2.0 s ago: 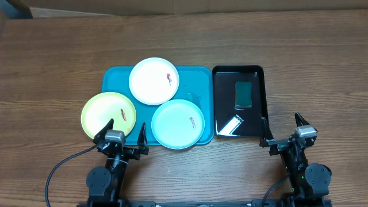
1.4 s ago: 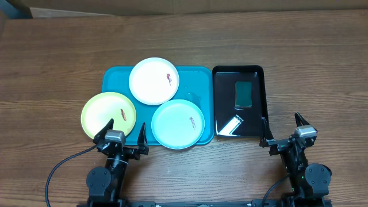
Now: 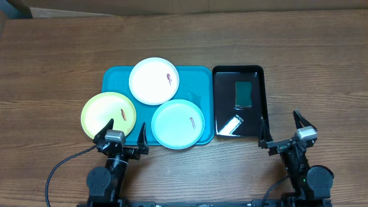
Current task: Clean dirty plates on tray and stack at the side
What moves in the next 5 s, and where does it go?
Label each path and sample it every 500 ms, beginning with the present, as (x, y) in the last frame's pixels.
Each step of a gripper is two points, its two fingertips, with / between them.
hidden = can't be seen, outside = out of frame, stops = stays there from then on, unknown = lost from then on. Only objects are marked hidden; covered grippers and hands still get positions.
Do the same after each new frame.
robot's left gripper: (114, 120)/(143, 123) (115, 122)/(143, 124) (97, 125)/(133, 123) (123, 101)/(150, 95) (143, 111)/(170, 109) (144, 124)/(168, 122) (145, 124)/(168, 121) (144, 124)/(168, 121) (146, 129)/(165, 126) (149, 130)/(160, 128) (150, 129)/(158, 128)
robot's right gripper: (262, 119)/(293, 111) (269, 113)/(302, 103) (260, 85)/(290, 83) (252, 88)/(273, 91) (239, 89)/(260, 90) (237, 89)/(256, 90) (237, 96)/(254, 97) (245, 97)/(245, 97) (247, 92)/(247, 92) stops

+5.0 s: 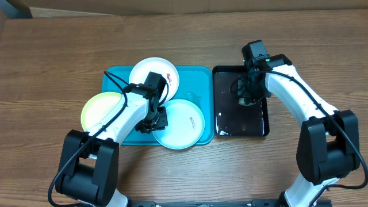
light blue plate: (178, 124) (178, 124) (180, 124) (184, 125) (185, 125) (186, 122) (186, 121) stops
green sponge: (246, 94) (247, 95) (247, 94) (248, 93) (243, 97) (241, 97) (225, 103) (199, 113) (202, 115) stops
robot's left gripper: (150, 129)/(158, 128) (151, 129)/(157, 128) (153, 131)/(153, 131) (158, 130)/(158, 130) (159, 130)/(159, 130) stops
robot's right gripper: (248, 94)/(248, 94) (248, 95)/(248, 95) (250, 94)/(250, 94) (248, 89)/(248, 89) (243, 95)/(243, 95) (242, 96)/(242, 96) (224, 98)/(224, 98) (199, 109)/(199, 109) (203, 113)/(203, 113) (204, 115)/(204, 115) (203, 117)/(203, 117)

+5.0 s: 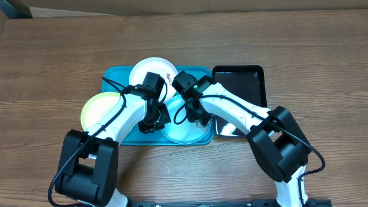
light blue plate: (185, 119) (182, 119) (183, 118) (183, 118) (183, 117) (183, 117) (184, 118) (186, 121) (184, 102) (194, 79) (210, 82)
green sponge: (202, 118) (190, 125) (204, 118) (229, 103) (246, 94) (247, 98) (247, 98) (247, 98) (247, 98) (247, 98) hidden
robot's left gripper: (160, 128)/(160, 128) (157, 128)/(158, 128) (159, 128)/(159, 128) (157, 130)/(160, 129) (157, 130)/(162, 128) (158, 131)/(166, 128) (161, 130)/(161, 130) (161, 126)/(161, 126) (158, 106)/(158, 105) (167, 81)/(167, 81) (191, 82)/(191, 82)
robot's right gripper: (203, 117)/(203, 117) (187, 127)/(187, 127) (196, 100)/(196, 100) (248, 84)/(248, 84) (246, 97)/(249, 97) (243, 79)/(258, 81) (265, 68)/(291, 76) (270, 67)/(296, 76) stops

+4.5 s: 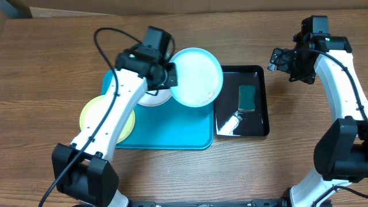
light blue plate: (195, 77) (211, 83) (228, 88) (236, 93) (237, 92) (153, 74) (65, 79) (52, 101) (59, 104) (63, 105) (64, 106)
robot's left gripper: (169, 81)/(169, 81) (192, 82)/(192, 82) (205, 83)/(205, 83) (214, 85)/(214, 85) (213, 89)/(213, 89) (128, 71)/(128, 71) (30, 109)/(30, 109) (39, 123)/(39, 123) (45, 124)/(54, 110) (69, 81)/(83, 69) (111, 82)/(127, 76)

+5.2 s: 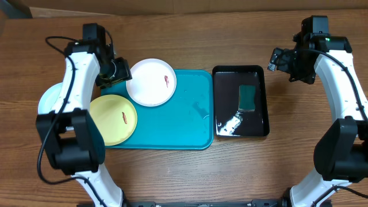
white plate: (151, 82) (151, 82) (154, 82) (159, 83) (159, 83) (164, 93) (174, 97) stops
robot's left gripper: (116, 83)/(131, 78) (123, 88)/(130, 86) (130, 87)/(136, 86) (135, 91)/(140, 90) (136, 93)/(140, 92) (141, 96)/(141, 96) (150, 100)/(156, 100) stops
robot's right gripper: (270, 67)/(296, 76) (270, 67)/(296, 76) (270, 67)/(296, 76) (270, 67)/(296, 76) (270, 67)/(296, 76) (258, 72)/(281, 81) (245, 87)/(270, 94) (236, 95)/(258, 97) (239, 97)/(257, 98) stops

